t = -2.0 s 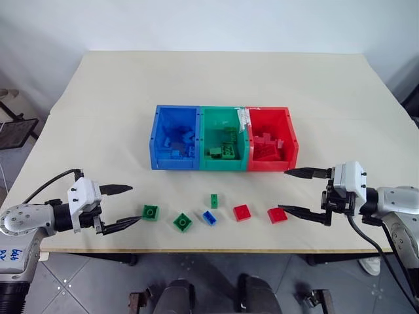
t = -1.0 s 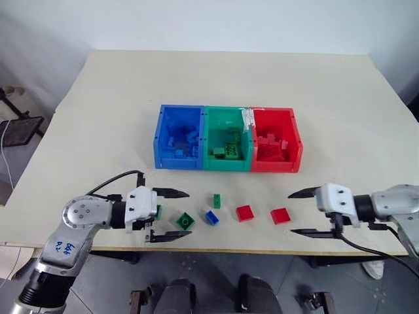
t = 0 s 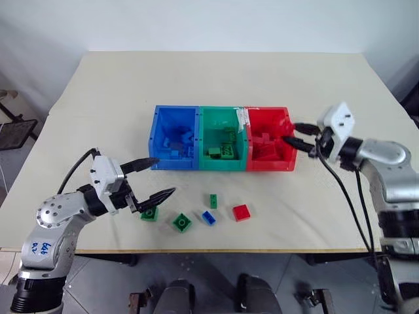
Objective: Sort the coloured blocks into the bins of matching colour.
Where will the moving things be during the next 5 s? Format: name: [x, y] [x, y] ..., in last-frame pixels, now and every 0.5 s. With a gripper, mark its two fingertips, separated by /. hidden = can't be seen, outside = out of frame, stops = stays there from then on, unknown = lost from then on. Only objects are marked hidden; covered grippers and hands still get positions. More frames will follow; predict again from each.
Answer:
red square block: [285, 128] [274, 145] stops
red square block: [241, 213] [241, 213] [241, 213] [245, 204] [263, 160] [282, 116] [270, 130] [268, 136] stops
left gripper: [160, 160]/[175, 188] [158, 167]/[172, 196] [173, 182]/[180, 216] [169, 183]/[176, 217] [165, 169]/[178, 200] [161, 155]/[180, 184] [160, 156]/[179, 184] [137, 165]/[153, 194] [145, 178]/[156, 210] [152, 185]/[162, 218] [152, 186]/[163, 219]
right gripper: [291, 126]/[282, 137] [290, 135]/[276, 160] [306, 187]/[304, 219] [262, 182]/[268, 213] [274, 146]/[272, 168] [286, 109]/[276, 123] [277, 107]/[262, 129] [291, 168]/[287, 200] [280, 177]/[280, 211] [231, 180]/[232, 211] [211, 183]/[209, 209]

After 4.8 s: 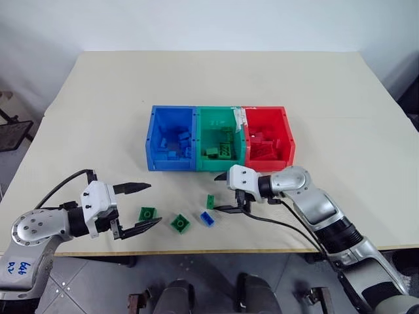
narrow green block: [210, 201] [209, 202] [213, 167] [215, 123] [208, 131] [212, 130] [215, 130] [216, 130] [218, 130] [217, 130] [212, 130]
small blue block: [207, 219] [206, 220] [204, 220] [203, 221] [203, 221] [207, 220] [209, 219] [214, 215] [207, 179] [189, 132] [182, 139]
left gripper: [151, 185]/[162, 218] [154, 187]/[164, 220] [149, 176]/[163, 206] [142, 160]/[162, 186] [131, 167]/[147, 195] [157, 181]/[163, 215] [217, 202]/[209, 237] [218, 205]/[215, 225] [206, 174]/[209, 184] [180, 122]/[193, 133] [169, 136]/[186, 157]
right gripper: [214, 179]/[213, 208] [206, 188]/[204, 210] [210, 157]/[205, 174] [219, 110]/[210, 127] [244, 144]/[238, 173] [270, 179]/[269, 214] [279, 196]/[278, 232] [277, 199]/[276, 235] [279, 183]/[272, 218] [280, 157]/[265, 190] [273, 164]/[263, 196]

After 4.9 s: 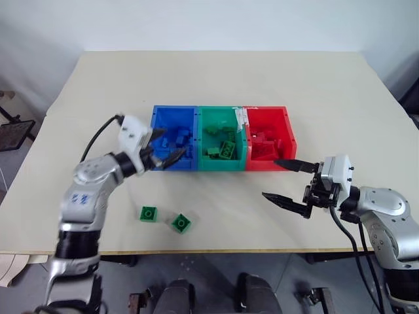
green square block: [181, 224] [182, 223] [183, 223] [185, 219] [207, 162] [219, 130] [216, 134] [217, 134] [218, 134] stops
green square block: [149, 214] hidden hidden [151, 213] [153, 211] [152, 212] [149, 214] [150, 213] [150, 213] [165, 195] [206, 152]
left gripper: [166, 130]/[186, 150] [178, 162]/[187, 187] [189, 194]/[187, 224] [193, 206]/[188, 229] [206, 156]/[213, 171] [217, 116]/[235, 138] [158, 141]/[176, 168] [119, 175]/[133, 204] [133, 197]/[139, 225] [167, 187]/[171, 206] [203, 145]/[212, 160]
right gripper: [273, 161]/[262, 193] [275, 174]/[267, 207] [276, 187]/[272, 220] [276, 192]/[272, 226] [307, 163]/[289, 190] [315, 143]/[292, 169] [285, 157]/[274, 188] [263, 174]/[262, 209] [259, 185]/[261, 220] [271, 183]/[267, 216] [293, 168]/[278, 197]

